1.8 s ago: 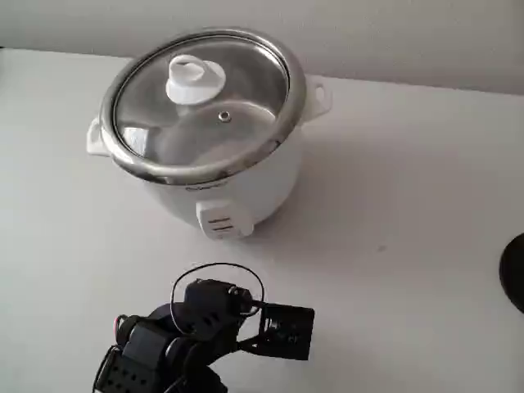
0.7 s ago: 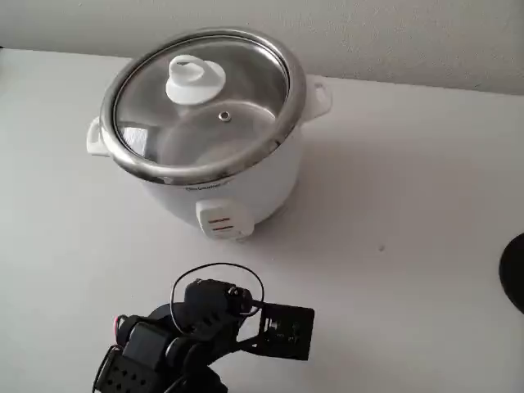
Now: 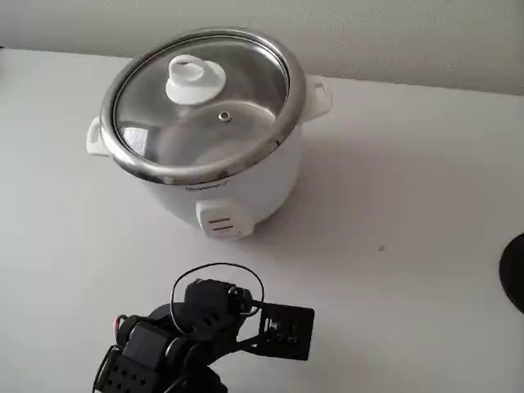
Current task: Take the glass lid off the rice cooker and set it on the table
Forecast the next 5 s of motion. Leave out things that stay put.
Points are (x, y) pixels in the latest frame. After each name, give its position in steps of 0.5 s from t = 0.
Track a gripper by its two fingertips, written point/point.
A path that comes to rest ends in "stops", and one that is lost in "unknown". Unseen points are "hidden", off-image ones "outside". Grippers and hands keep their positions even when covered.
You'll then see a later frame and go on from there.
glass lid with white knob: (201, 102) (201, 102) (201, 102) (201, 102) (201, 102) (201, 102) (201, 102) (206, 99) (227, 88) (248, 78) (368, 177)
black robot gripper: (238, 315)/(235, 323) (238, 313)/(235, 321) (238, 310)/(236, 318) (258, 268)/(259, 289) (218, 150)/(236, 195) (183, 70)/(206, 126) (181, 38)/(200, 95) (184, 11)/(198, 65) (203, 6)/(213, 43) (221, 1)/(228, 21) (361, 107)/(358, 123)

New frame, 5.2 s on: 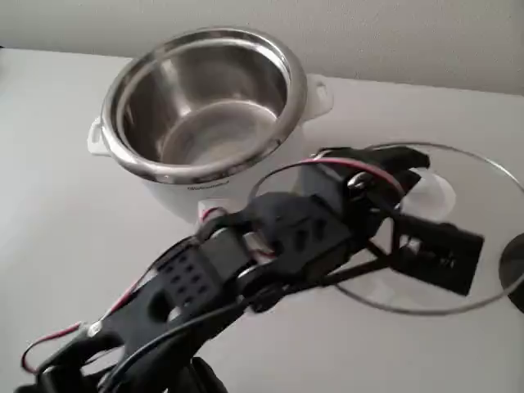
glass lid with white knob: (426, 228) (388, 240) (374, 246) stops
black robot gripper: (429, 160)/(421, 177) (391, 201)/(384, 215) (378, 216)/(369, 235) (382, 214)/(369, 243) (331, 215)/(320, 241) (264, 252)/(257, 271) (246, 300)/(241, 311) (248, 316)/(244, 324) stops

